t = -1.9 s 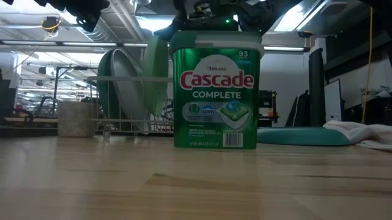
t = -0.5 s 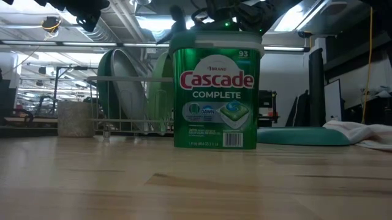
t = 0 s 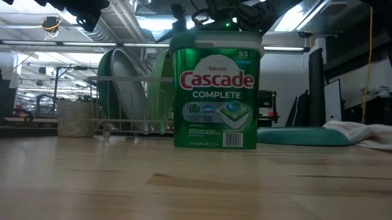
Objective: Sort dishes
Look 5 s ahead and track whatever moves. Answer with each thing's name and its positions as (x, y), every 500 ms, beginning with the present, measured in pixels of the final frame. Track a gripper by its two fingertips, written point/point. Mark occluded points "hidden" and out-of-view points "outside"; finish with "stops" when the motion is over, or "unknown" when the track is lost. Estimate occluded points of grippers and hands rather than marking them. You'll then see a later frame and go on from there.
robot's left gripper: (108, 5)/outside (108, 5)/outside (108, 5)/outside (108, 5)/outside (107, 17)/(102, 11) (107, 17)/(102, 10) (109, 15)/(104, 7) (110, 18)/(105, 10) (110, 18)/(105, 10) (120, 10)/(115, 2) (132, 17)/(128, 9)
robot's right gripper: (156, 36)/(160, 49) (161, 58)/(168, 69) (170, 50)/(173, 63) (179, 42)/(181, 55) (196, 6)/(195, 21) (246, 28)/(251, 38) (288, 70)/(293, 70) (307, 97)/(312, 95) (305, 114)/(311, 112) (313, 127)/(320, 125) (322, 128)/(329, 130)

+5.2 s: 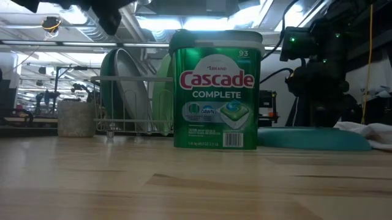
green Cascade detergent tub: (216, 90) (216, 90) (216, 90) (216, 90) (216, 90) (217, 90) (164, 88) (149, 87) (147, 87) stops
robot's left gripper: outside outside outside outside (344, 20)/(344, 20) (325, 88)/(325, 88) (306, 128)/(306, 128) (296, 135)/(296, 135) (280, 146)/(280, 146) (274, 145)/(274, 145) (275, 147)/(275, 147)
robot's right gripper: (328, 126)/(336, 131) (310, 95)/(318, 100) (314, 86)/(323, 86) (318, 100)/(328, 100) (305, 119)/(314, 119) (303, 129)/(308, 128) (308, 129)/(308, 129) (313, 129)/(314, 129) (321, 128)/(322, 128) (328, 137)/(329, 137) (330, 133)/(331, 133)

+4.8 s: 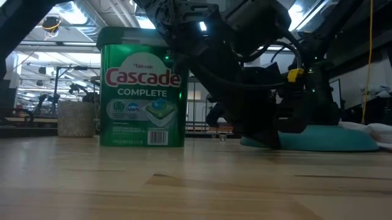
teal plate: (309, 138) (313, 134) (314, 125) (314, 116) (314, 107) (315, 99) (310, 95) (305, 92) (302, 91) (298, 90) (295, 91)
robot's right gripper: (330, 137)/(331, 138) (336, 125)/(337, 125) (337, 103)/(338, 104) (334, 81)/(335, 82) (336, 67)/(337, 68) (331, 46)/(331, 47) (319, 37)/(319, 39) (310, 31)/(310, 33) (305, 32)/(305, 34) (300, 35)/(300, 37) (297, 35)/(297, 37)

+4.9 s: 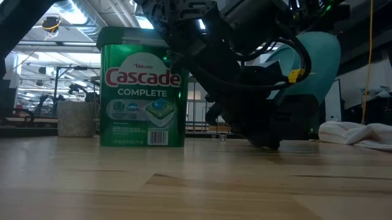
teal plate: (295, 90) (293, 93) (290, 97) (297, 108) (310, 124) (320, 137) (321, 137) (321, 137) (321, 137) (325, 137) (320, 93)
robot's left gripper: (275, 148)/(275, 148) (275, 148)/(275, 148) (275, 147)/(275, 147) (275, 147)/(275, 147) (275, 147)/(275, 147) (275, 147)/(275, 147) (281, 149)/(282, 149) (283, 149)/(283, 150) (283, 150)/(284, 150) (289, 152)/(289, 152) (308, 105)/(309, 105)
robot's right gripper: (297, 35)/(297, 37) (298, 40)/(298, 42) (294, 38)/(294, 40) (297, 39)/(297, 40) (303, 52)/(304, 53) (313, 65)/(313, 73) (340, 99)/(332, 106) (343, 128)/(330, 127) (334, 139)/(326, 136) (341, 137)/(339, 137) (368, 84)/(368, 84)

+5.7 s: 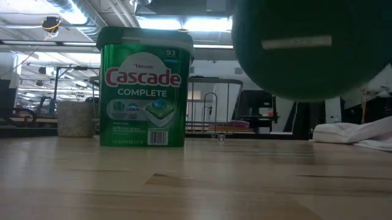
teal plate: (312, 32) (281, 7) (238, 3) (220, 32) (212, 45) (221, 34) (232, 24) (255, 21) (246, 21) (223, 44) (206, 62)
robot's left gripper: outside outside outside outside (93, 11)/(93, 11) (92, 10)/(92, 10) (91, 10)/(91, 10) (91, 9)/(91, 9) (95, 6)/(95, 6) stops
robot's right gripper: outside outside outside outside (221, 11)/(221, 11) (225, 12)/(225, 12) outside outside outside (238, 10)/(238, 11) (218, 16)/(218, 17)

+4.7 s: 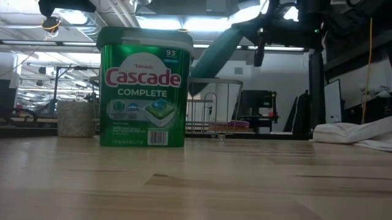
teal plate: (216, 60) (199, 64) (197, 77) (195, 90) (194, 93) (191, 92) (184, 91) (180, 92) (180, 92) (182, 92) (184, 92)
robot's left gripper: (96, 8)/(96, 8) (96, 8)/(96, 8) (96, 8)/(96, 8) (96, 8)/(96, 8) (96, 8)/(96, 8) (96, 8)/(96, 8) (95, 8)/(95, 8) outside outside (75, 5)/(75, 5) (81, 16)/(81, 16)
robot's right gripper: (232, 18)/(232, 19) (210, 23)/(210, 23) (208, 36)/(208, 36) (209, 47)/(209, 48) (207, 52)/(208, 56) (203, 41)/(204, 49) (188, 43)/(191, 51) (180, 41)/(183, 49) (180, 40)/(183, 48) (183, 38)/(186, 45) (188, 51)/(191, 58)

